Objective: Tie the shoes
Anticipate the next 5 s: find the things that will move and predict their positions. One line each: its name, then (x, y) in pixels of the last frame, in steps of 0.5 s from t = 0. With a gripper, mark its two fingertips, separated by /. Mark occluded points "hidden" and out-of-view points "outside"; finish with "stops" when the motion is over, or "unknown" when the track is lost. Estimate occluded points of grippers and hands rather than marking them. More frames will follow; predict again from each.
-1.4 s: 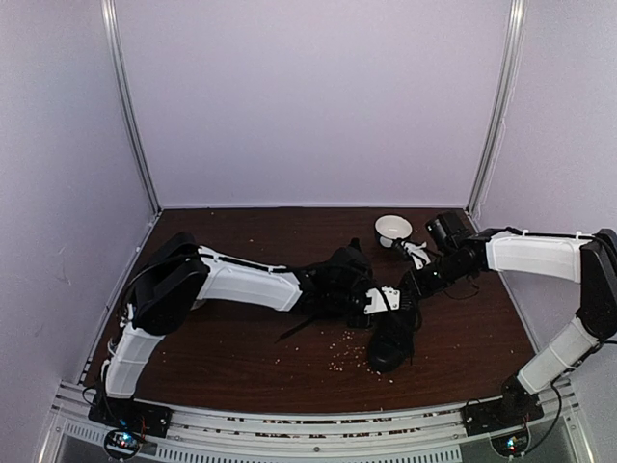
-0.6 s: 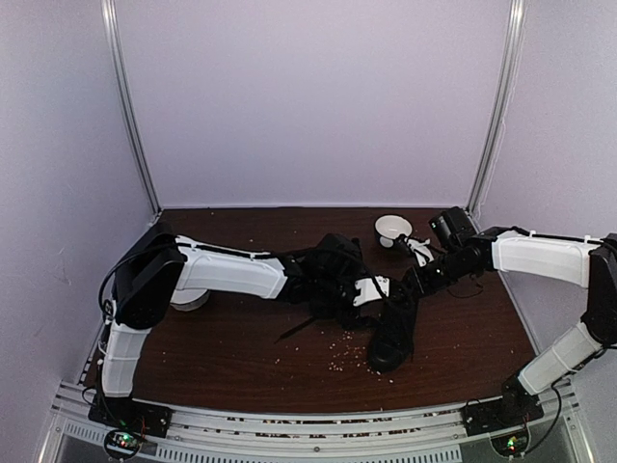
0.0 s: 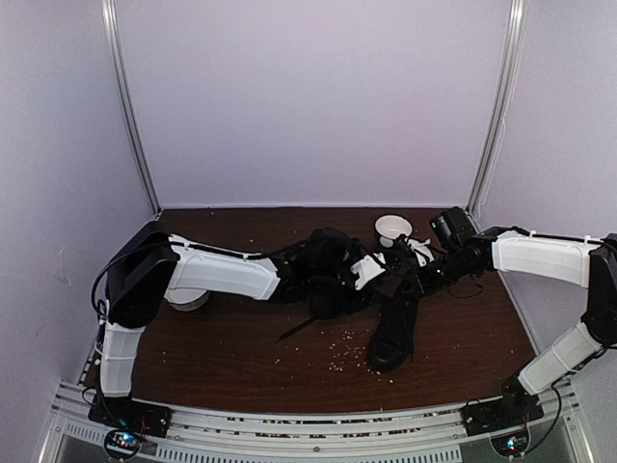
robot's left gripper: (385, 286)/(388, 299) (389, 291)/(392, 321) (385, 305)/(388, 325) (386, 315)/(386, 315) (384, 312)/(384, 312) (378, 309)/(378, 309) (375, 308)/(375, 308) (375, 308)/(375, 308) (374, 296)/(378, 321) (338, 256)/(349, 286) (295, 269)/(312, 292)
robot's right gripper: (397, 293)/(397, 293) (397, 293)/(397, 293) (397, 294)/(397, 294) (399, 294)/(399, 294) (423, 305)/(423, 305) (432, 309)/(432, 309) (433, 312)/(433, 312) (433, 311)/(433, 311) (432, 286)/(439, 288) (408, 275)/(427, 276) (403, 277)/(403, 277)

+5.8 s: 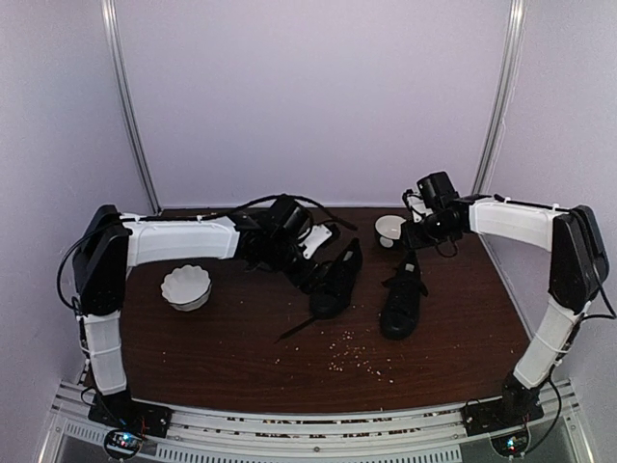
black lace-up shoe: (335, 283) (335, 283) (335, 285) (297, 303) (285, 306) stops
robot's left gripper: (310, 266)/(328, 284) (328, 261)/(349, 276) (344, 275)/(344, 275) (308, 292)/(308, 292) (283, 289)/(284, 289) (248, 242)/(279, 244) (215, 248)/(247, 252) (210, 256)/(242, 262) (210, 258)/(242, 263) (219, 262)/(247, 271) (281, 282)/(290, 297)
robot's right gripper: (401, 241)/(415, 238) (430, 202)/(466, 197) (415, 213)/(443, 210) (372, 278)/(393, 267) (347, 329)/(363, 308) (268, 371)/(266, 339) (255, 389)/(250, 361) (258, 387)/(252, 365) (258, 385)/(253, 370) (300, 392)/(300, 392) (332, 373)/(332, 373)

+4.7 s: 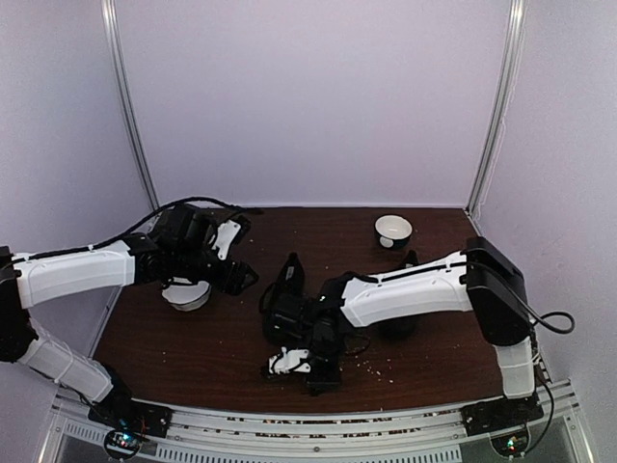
robot's left gripper: (238, 267)/(258, 279) (292, 300)/(297, 317) (297, 302)/(300, 313) (297, 313)/(298, 316) (298, 286)/(298, 286) (313, 294)/(316, 307) (309, 309)/(310, 321) (306, 312)/(306, 312) (288, 258)/(288, 258) (252, 301)/(252, 301) (277, 305)/(277, 305)
robot's right gripper: (316, 393)/(316, 393) (339, 356)/(339, 356) (342, 338)/(342, 338) (348, 329)/(348, 329) (354, 323)/(354, 323) (356, 319)/(356, 319) (354, 317)/(354, 317) (355, 318)/(355, 318) (357, 315)/(357, 315) (317, 314)/(317, 314) (300, 325)/(300, 325)

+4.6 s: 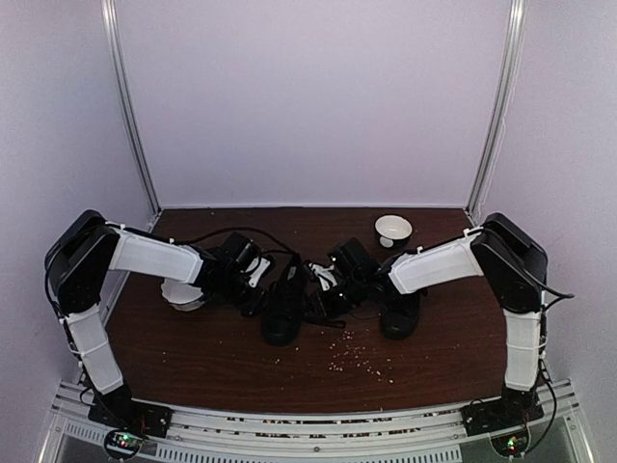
black lace-up shoe: (284, 303) (295, 313) (305, 323) (309, 327) stops
robot's left gripper: (261, 305)/(261, 305) (288, 316)/(288, 316) (291, 315)/(291, 315) (300, 299)/(300, 299) (305, 317)/(305, 317) (310, 304)/(310, 304) (313, 303)/(313, 303) (297, 301)/(303, 320) (322, 303)/(325, 328) (312, 279)/(322, 305) (311, 282)/(320, 308)
robot's right gripper: (302, 317)/(302, 317) (314, 335)/(314, 335) (346, 321)/(346, 321) (339, 266)/(339, 266) (263, 288)/(269, 286) (327, 256)/(336, 253) (338, 287)/(345, 281) (367, 284)/(375, 277) (387, 262)/(409, 247) (341, 240)/(354, 218) (393, 241)/(417, 221)

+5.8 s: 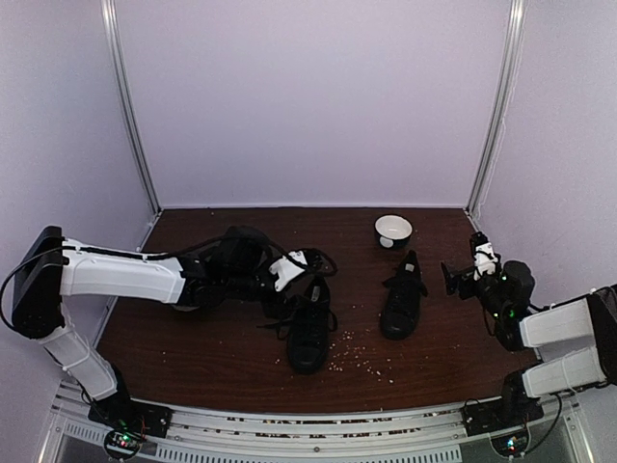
robot's left gripper: (302, 280)/(311, 303) (300, 299)/(302, 321) (300, 306)/(302, 328) (303, 316)/(303, 316) (305, 317)/(305, 317) (308, 311)/(308, 311) (307, 309)/(307, 309) (306, 300)/(306, 300) (304, 298)/(304, 298) (298, 286)/(298, 286) (297, 286)/(297, 286)
robot's right gripper: (444, 262)/(476, 251) (451, 247)/(482, 240) (452, 256)/(483, 248) (453, 247)/(484, 241) (453, 248)/(484, 242) (453, 248)/(484, 242) (453, 248)/(484, 242) (455, 245)/(486, 240) (374, 262)/(394, 237) (305, 300)/(314, 283) (308, 295)/(308, 295)

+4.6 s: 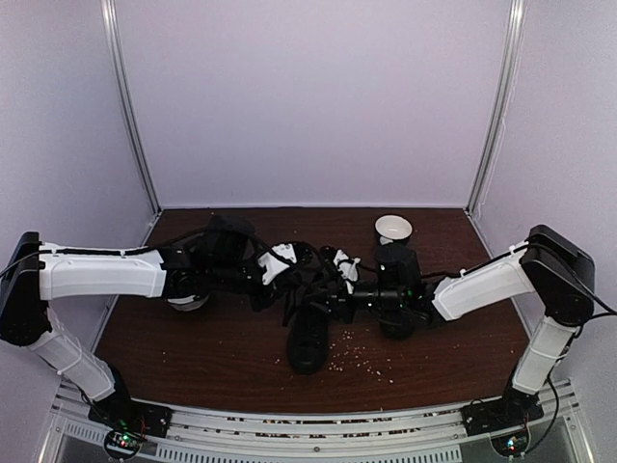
robot's left gripper: (298, 285)/(298, 285) (299, 283)/(300, 286) (275, 280)/(283, 290) (285, 319)/(292, 324) (288, 323)/(288, 323) (295, 294)/(295, 294) (304, 269)/(304, 269) (305, 268)/(305, 268) (309, 270)/(309, 270) (313, 273)/(313, 273) (314, 276)/(314, 276)
robot's right gripper: (304, 300)/(310, 289) (309, 294)/(309, 294) (312, 296)/(312, 296) (315, 298)/(315, 298) (316, 298)/(316, 298) (303, 278)/(303, 278) (297, 286)/(297, 286) (294, 301)/(299, 293) (308, 307)/(313, 294) (326, 277)/(334, 258) (303, 273)/(310, 253)

